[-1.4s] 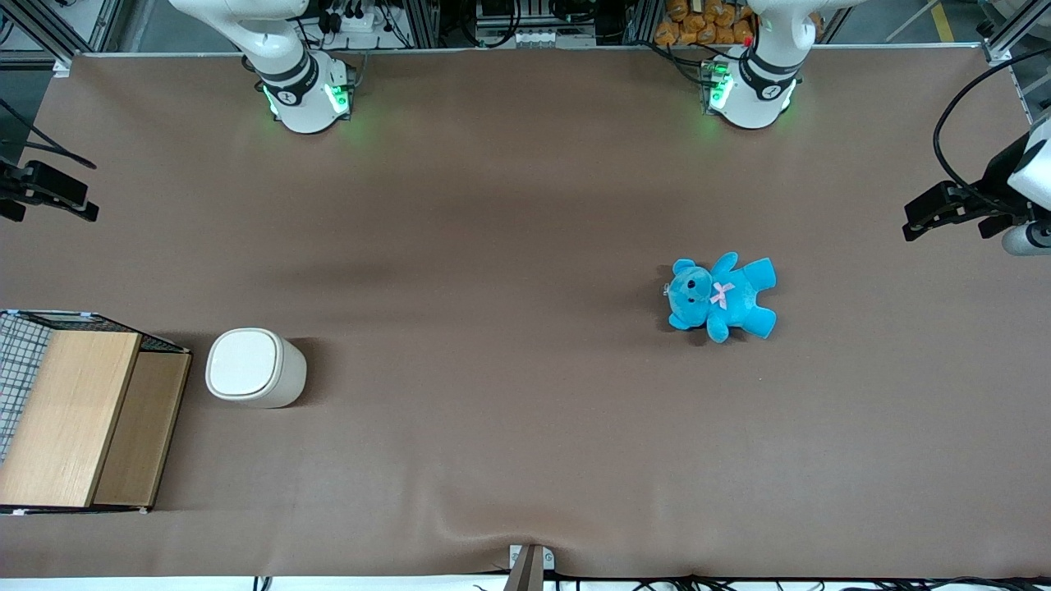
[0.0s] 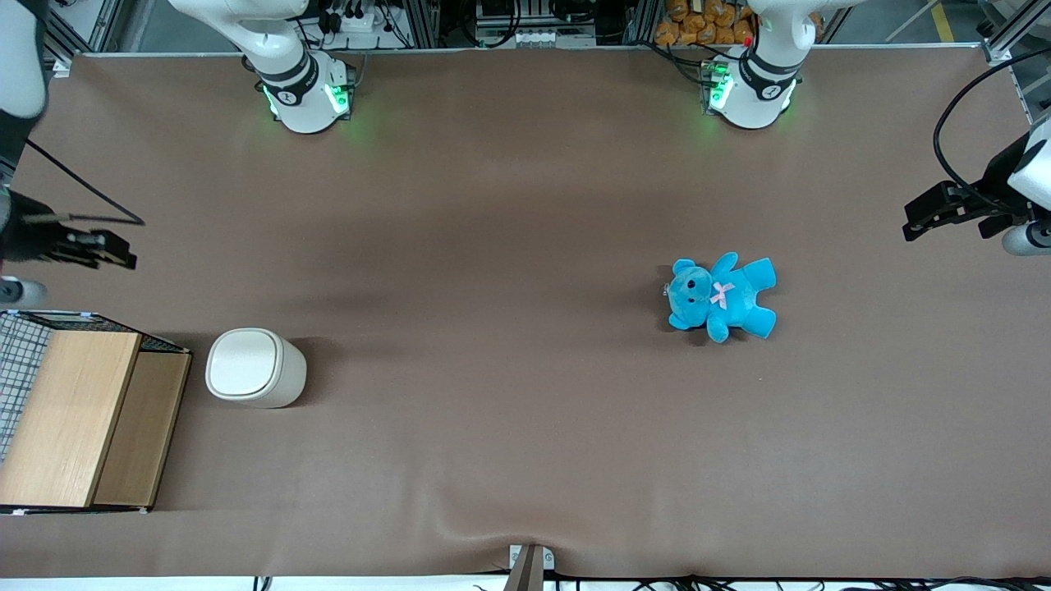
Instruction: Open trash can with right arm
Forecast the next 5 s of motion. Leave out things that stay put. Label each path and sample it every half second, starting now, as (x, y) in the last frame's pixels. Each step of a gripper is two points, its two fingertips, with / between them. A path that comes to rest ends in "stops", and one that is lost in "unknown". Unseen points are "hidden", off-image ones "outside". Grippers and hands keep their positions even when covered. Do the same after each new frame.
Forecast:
left gripper: (133, 266)/(135, 258) (162, 300)/(164, 293) (191, 335)/(193, 328) (212, 362)/(214, 355) (219, 365)/(220, 359) (223, 364)/(224, 357) (220, 357)/(221, 351) (212, 347)/(214, 339) (209, 332)/(210, 323) (158, 299)/(160, 290) (93, 253)/(96, 243)

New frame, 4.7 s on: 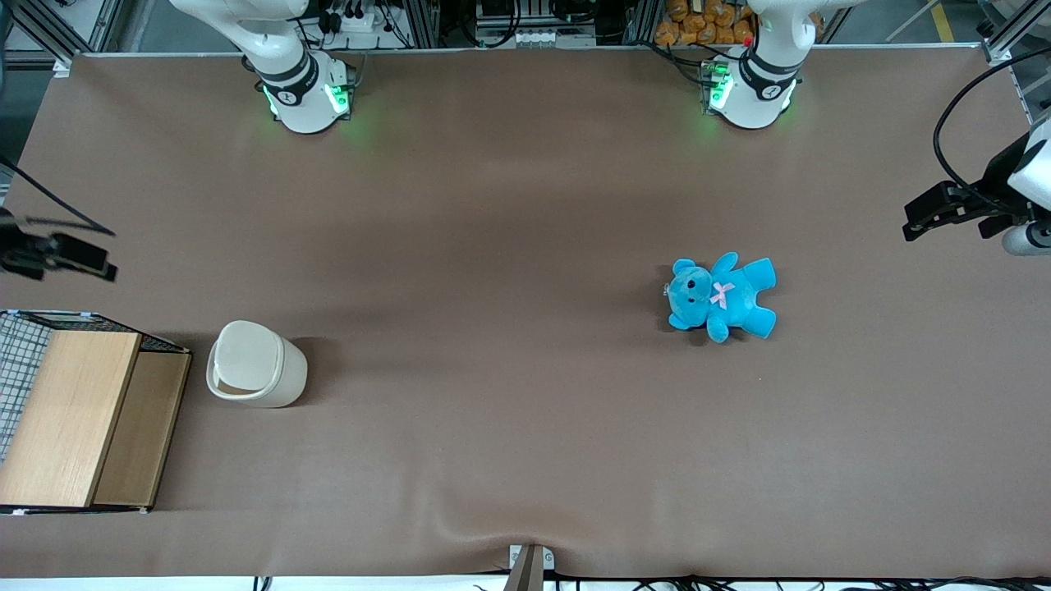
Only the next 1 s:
left gripper: (113, 279)/(117, 269) (74, 228)/(77, 219) (88, 213)/(91, 203)

